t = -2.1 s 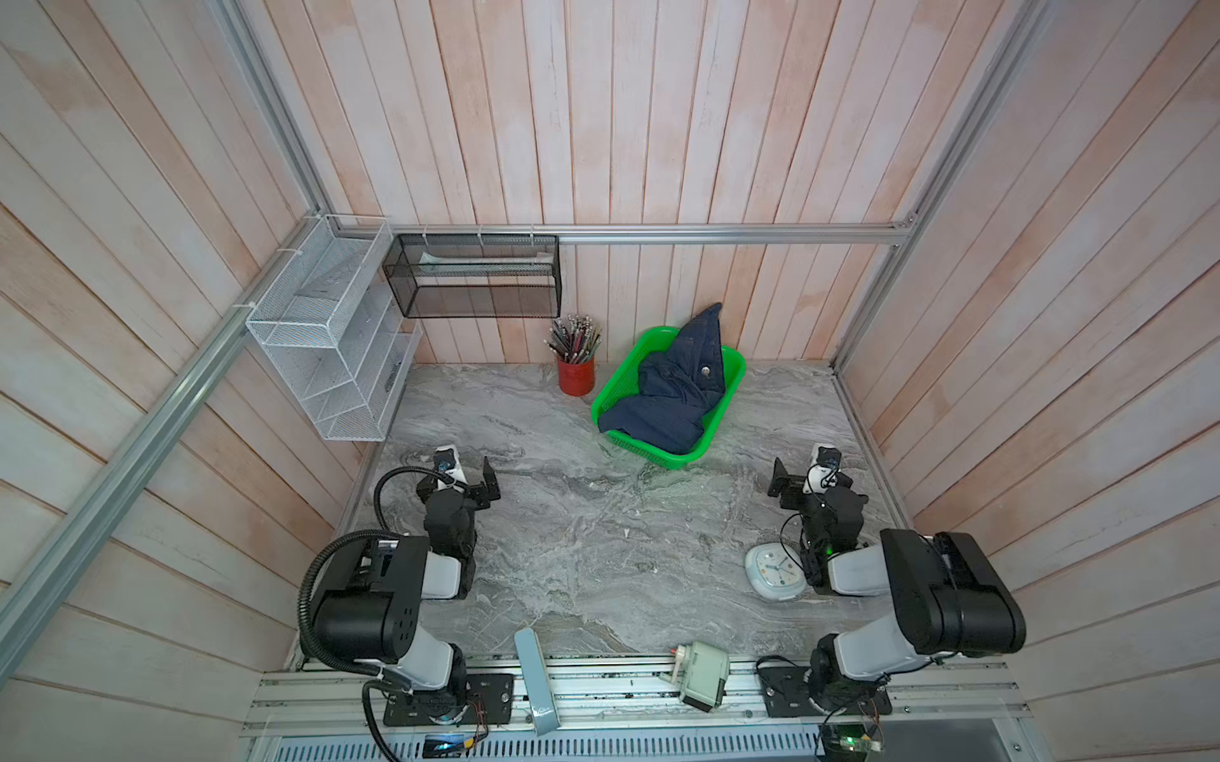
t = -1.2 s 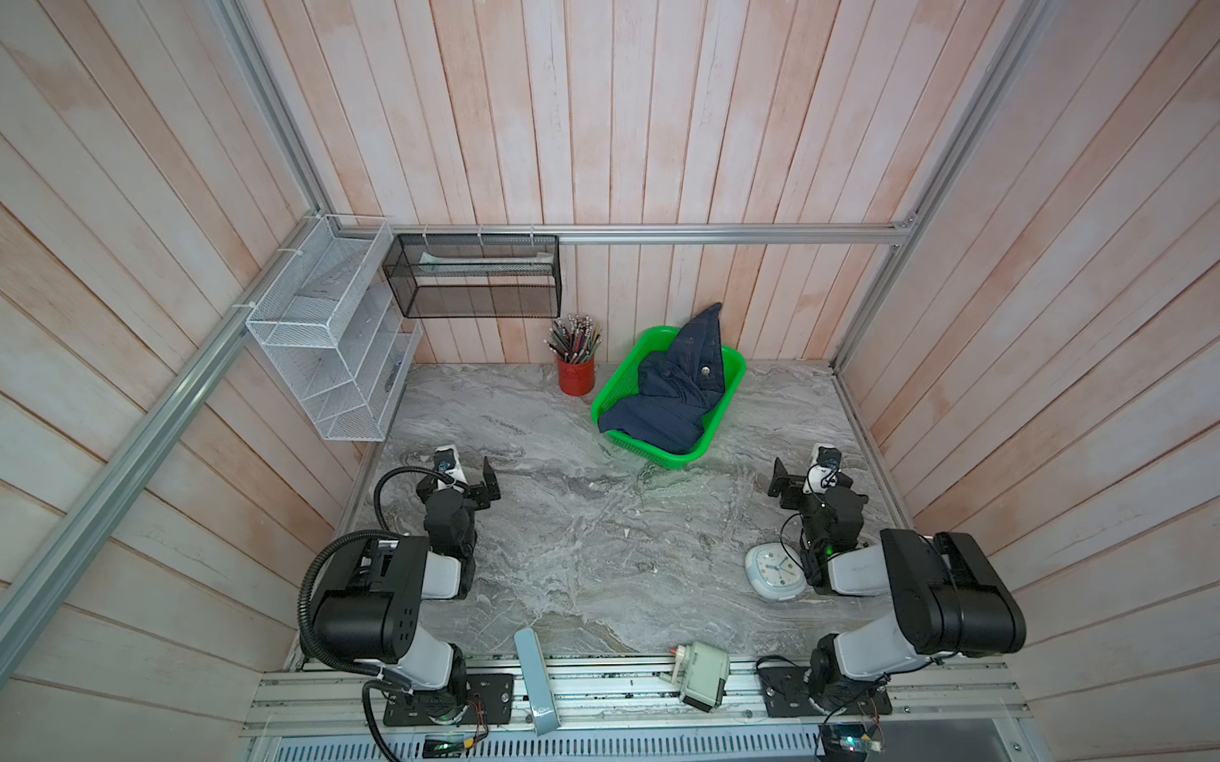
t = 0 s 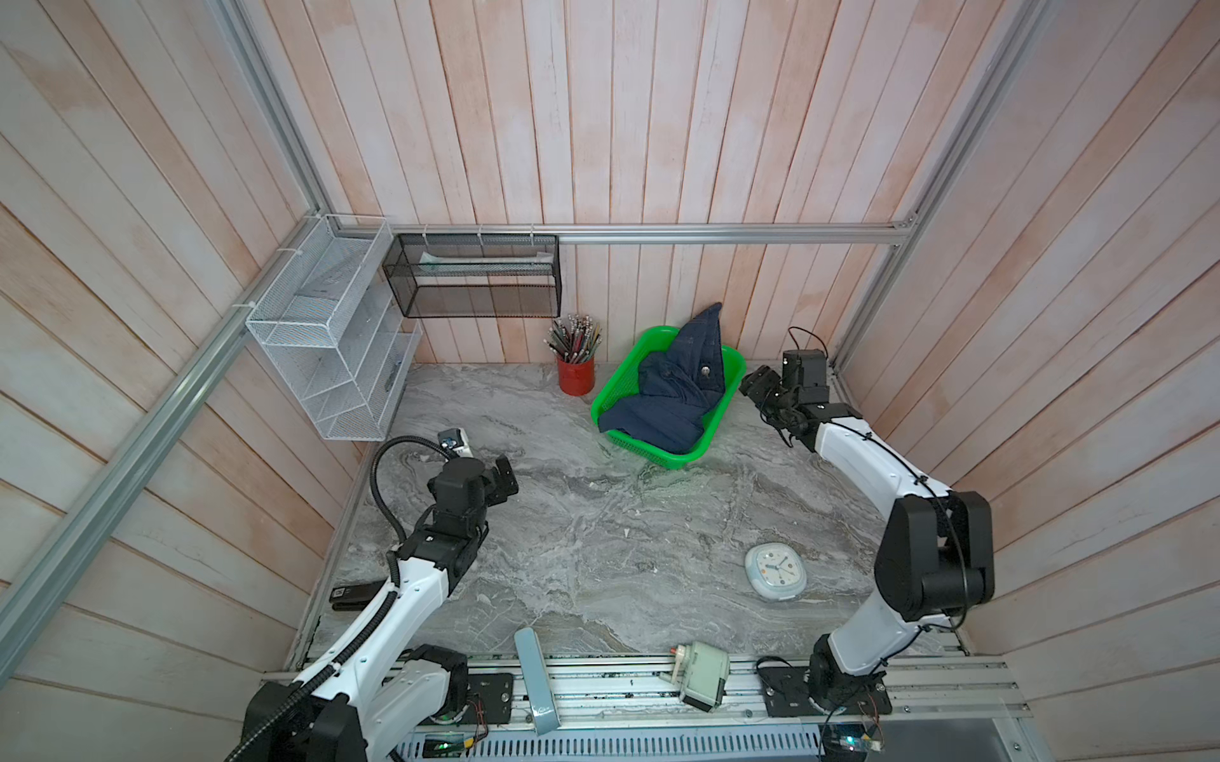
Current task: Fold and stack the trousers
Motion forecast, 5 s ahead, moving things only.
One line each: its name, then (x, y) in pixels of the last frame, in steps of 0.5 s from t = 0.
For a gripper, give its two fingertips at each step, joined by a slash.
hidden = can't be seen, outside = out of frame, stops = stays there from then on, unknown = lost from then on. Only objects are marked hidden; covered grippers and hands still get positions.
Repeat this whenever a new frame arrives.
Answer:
dark blue denim trousers: (671, 391) (671, 390) (688, 389) (764, 391) (773, 381) (782, 371) (782, 371) (782, 372) (782, 373) (780, 368) (775, 339)
green plastic basket: (669, 394) (668, 394) (684, 393) (766, 394) (773, 385) (780, 375) stops
robot's left gripper: (457, 471)/(503, 458) (472, 466)/(518, 454) (482, 453)/(529, 443) (504, 450)/(552, 444) (512, 441)/(560, 436) (515, 441)/(563, 437) (518, 441)/(567, 438) (545, 448)/(592, 448) stops
robot's right gripper: (745, 379)/(766, 400) (713, 390)/(730, 407) (725, 407)/(727, 410) (795, 427)/(795, 431) (803, 407)/(803, 412) (802, 372)/(808, 411) (820, 331)/(838, 371) (797, 358)/(820, 383) (794, 370)/(812, 389) (794, 374)/(796, 376) (795, 306)/(795, 306)

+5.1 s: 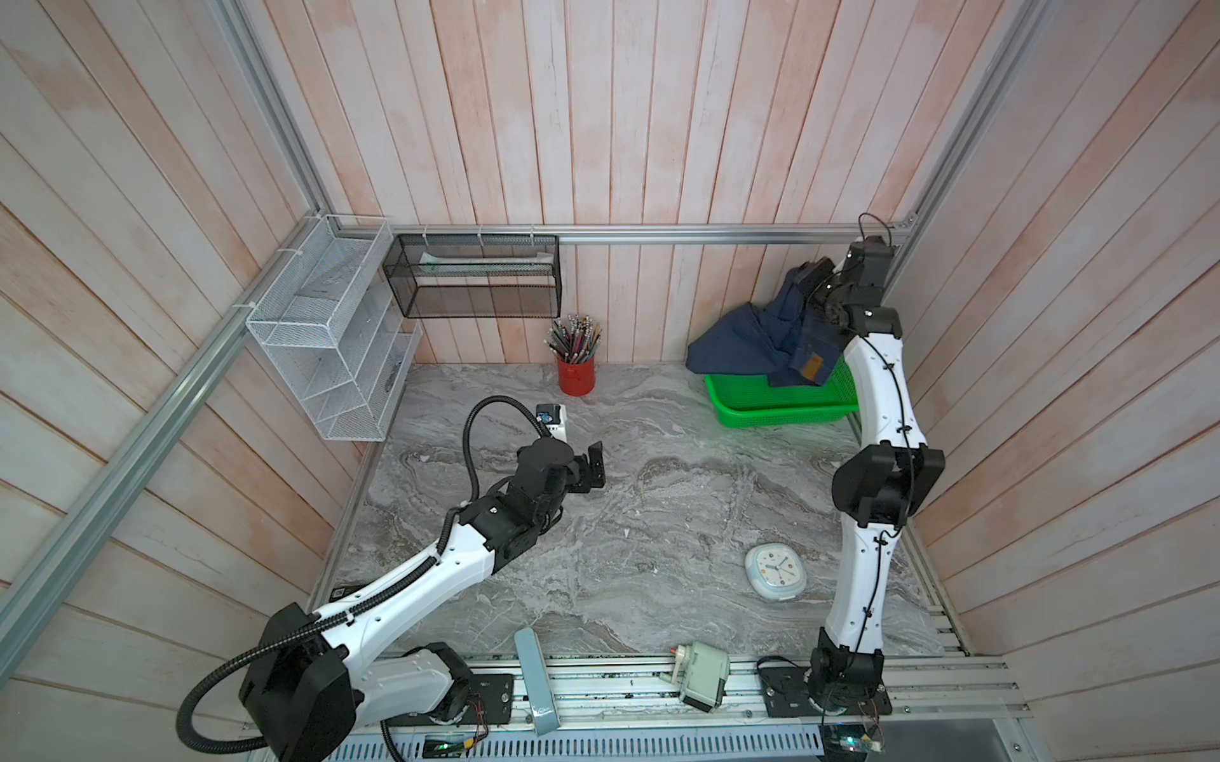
dark blue denim trousers: (774, 333) (763, 277) (701, 367) (666, 443) (663, 485) (648, 502) stops
robot's left gripper: (552, 445)/(600, 446) (521, 443)/(572, 439) (497, 454)/(548, 447) (487, 461)/(539, 452) (474, 467)/(526, 457) (476, 471)/(529, 460) (511, 486)/(558, 478) (579, 511)/(621, 504) (597, 503)/(631, 496) (611, 489)/(611, 489) (570, 462)/(570, 462)
robot's right gripper: (803, 271)/(803, 271) (811, 157)/(811, 157) (700, 273)/(700, 273) (680, 363)/(680, 363) (612, 438)/(613, 437) (624, 413)/(658, 395) (666, 479)/(690, 493) (658, 486)/(673, 509) (659, 490)/(669, 516) (659, 493)/(662, 502) (688, 446)/(688, 446)

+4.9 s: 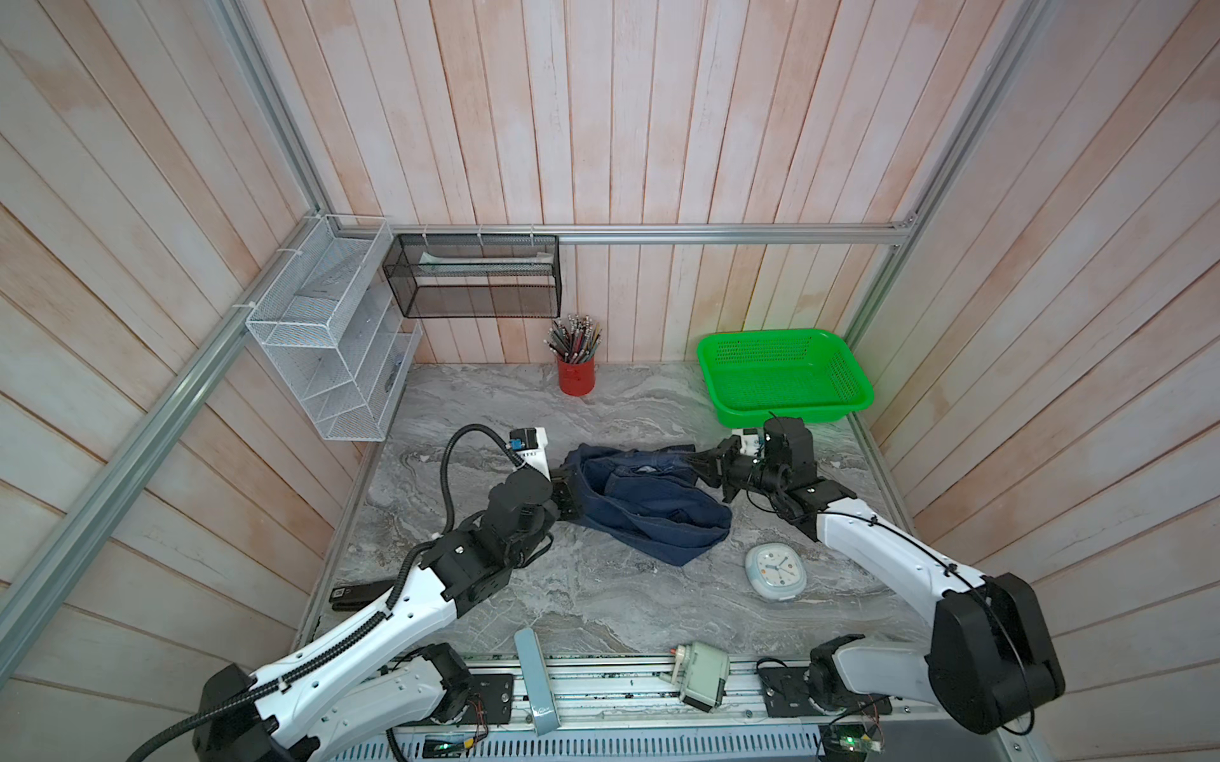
dark blue denim trousers: (646, 499) (652, 502) (658, 503) (610, 492) (595, 467) (671, 469) (807, 488) (808, 478) (808, 478) (792, 477) (727, 470)
robot's left gripper: (575, 468)/(575, 468) (576, 479)/(606, 473) (588, 485)/(588, 485) (508, 453)/(508, 453) (508, 405)/(508, 405) (533, 418)/(558, 416) (550, 480)/(579, 478) (640, 557)/(672, 561) (657, 559)/(686, 561) (609, 501)/(609, 501) (454, 445)/(454, 445)
robot's right gripper: (682, 458)/(682, 458) (691, 450)/(691, 450) (702, 445)/(702, 445) (755, 415)/(755, 415) (795, 401)/(795, 401) (854, 380)/(854, 380) (896, 369)/(896, 369) (893, 369)/(893, 369) (893, 368)/(892, 368) (890, 367)/(890, 367) (879, 367)/(879, 367)

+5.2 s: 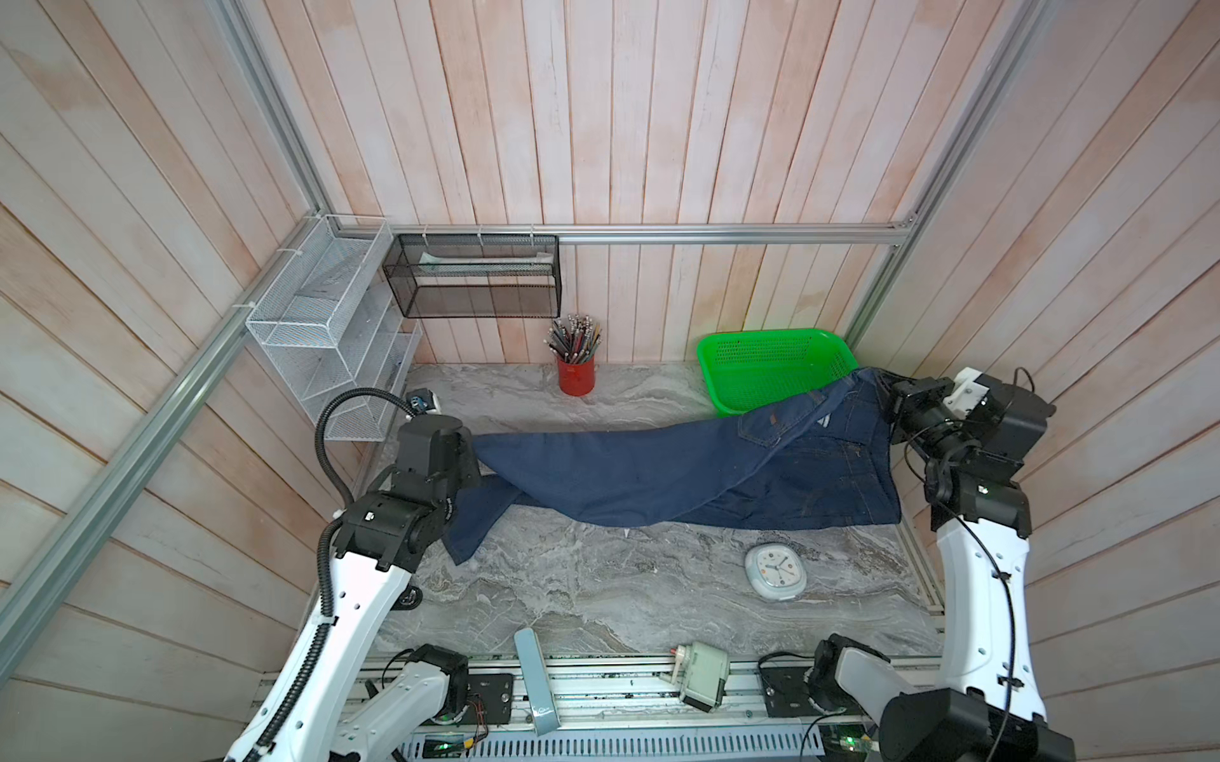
dark blue denim trousers: (701, 467) (694, 478) (690, 484) (690, 484) (690, 484) (690, 484) (669, 490) (652, 511) (660, 507) (662, 491) (663, 479)
robot's left gripper: (448, 447)/(448, 447) (486, 495)/(486, 495) (480, 478)/(483, 477) (457, 491)/(493, 479) (477, 540)/(516, 521) (495, 528)/(499, 527) (455, 484)/(456, 484) (385, 490)/(385, 489) (439, 475)/(439, 474) (444, 423)/(444, 423) (462, 416)/(472, 406)
robot's right gripper: (876, 371)/(876, 371) (851, 411)/(851, 411) (850, 411)/(850, 411) (847, 415)/(847, 415) (843, 414)/(843, 415) (838, 414)/(838, 415) (839, 428)/(839, 428) (872, 441)/(872, 441) (855, 453)/(855, 453) (846, 398)/(846, 398) (824, 390)/(821, 398)

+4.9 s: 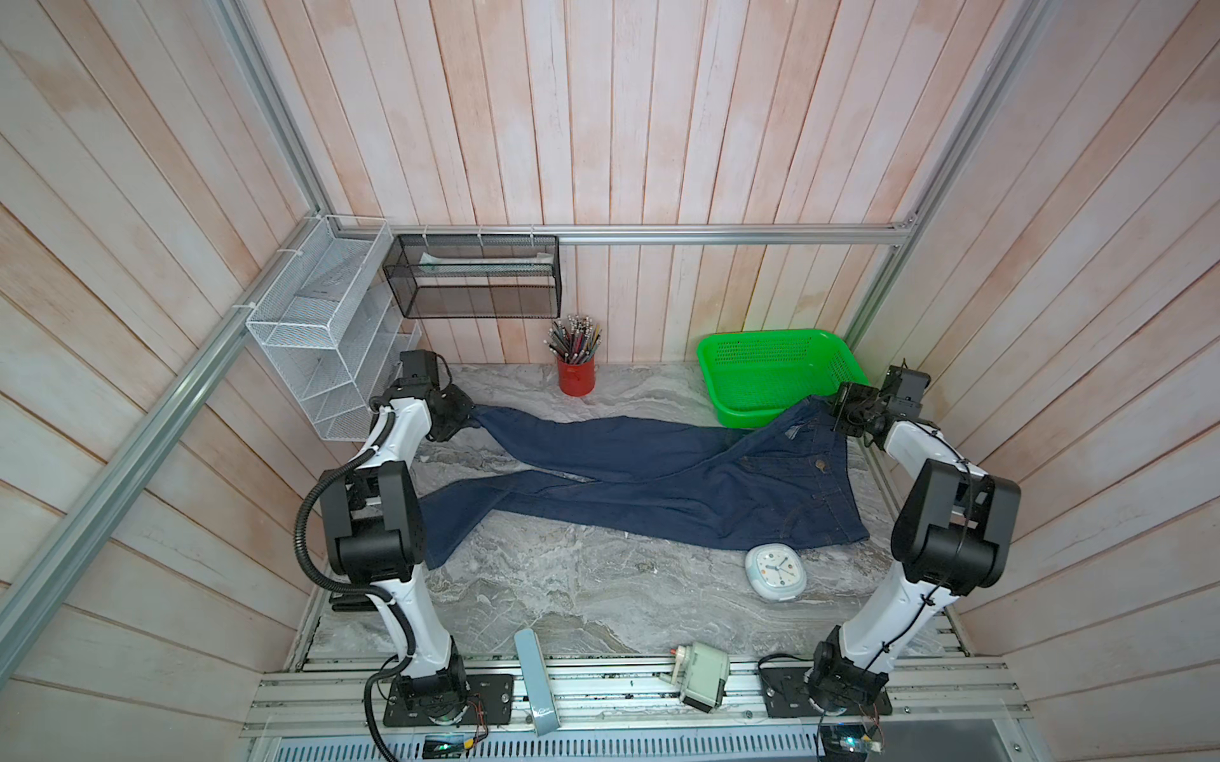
robot's left gripper: (466, 416)/(467, 415) (429, 419)/(461, 390) (440, 531)/(470, 498) (447, 551)/(475, 519) (439, 532)/(462, 508) (435, 514)/(460, 491) (438, 544)/(465, 519) (433, 544)/(456, 523) (430, 541)/(442, 531) (437, 528)/(438, 528) (404, 467)/(404, 466)
robot's right gripper: (824, 397)/(823, 398) (836, 365)/(834, 393) (814, 455)/(821, 482) (790, 502)/(798, 528) (820, 511)/(826, 535) (830, 510)/(837, 534) (815, 512)/(824, 537) (813, 512)/(822, 537) (808, 505)/(817, 529) (806, 502)/(815, 526) (822, 507)/(831, 532)

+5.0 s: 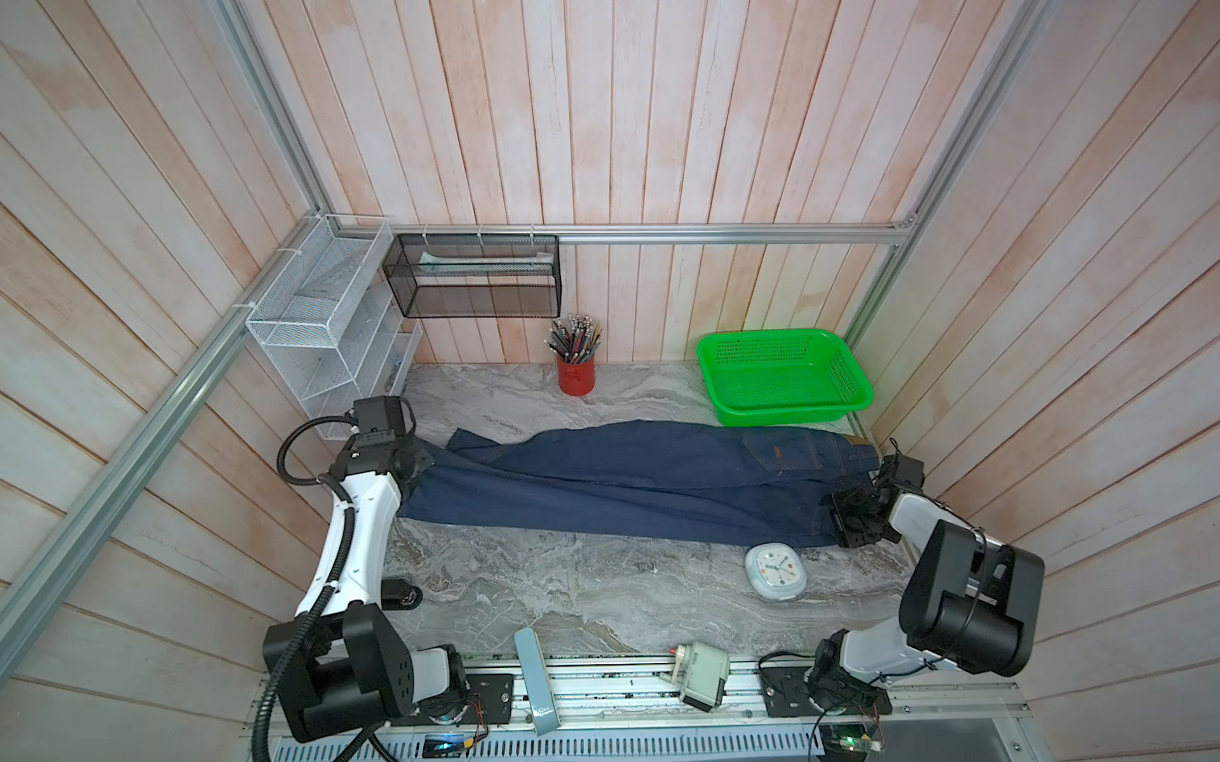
dark blue denim trousers: (660, 484) (660, 489) (659, 494) (660, 498) (666, 504) (671, 509) (671, 509) (671, 509) (669, 509) (663, 510) (660, 512)
robot's left gripper: (404, 467)/(404, 466) (422, 517)/(422, 517) (422, 495)/(449, 480) (468, 537)/(475, 530) (449, 549)/(458, 539) (447, 489)/(470, 468) (466, 486)/(492, 452) (482, 469)/(495, 446) (477, 433)/(478, 431) (476, 450)/(479, 446) (462, 470)/(476, 449)
robot's right gripper: (822, 507)/(831, 532) (834, 515)/(845, 540) (820, 506)/(834, 531) (816, 523)/(827, 544) (837, 543)/(847, 566) (842, 522)/(855, 548) (831, 500)/(843, 525) (828, 497)/(839, 521) (827, 492)/(838, 516) (831, 488)/(841, 513) (846, 495)/(849, 520)

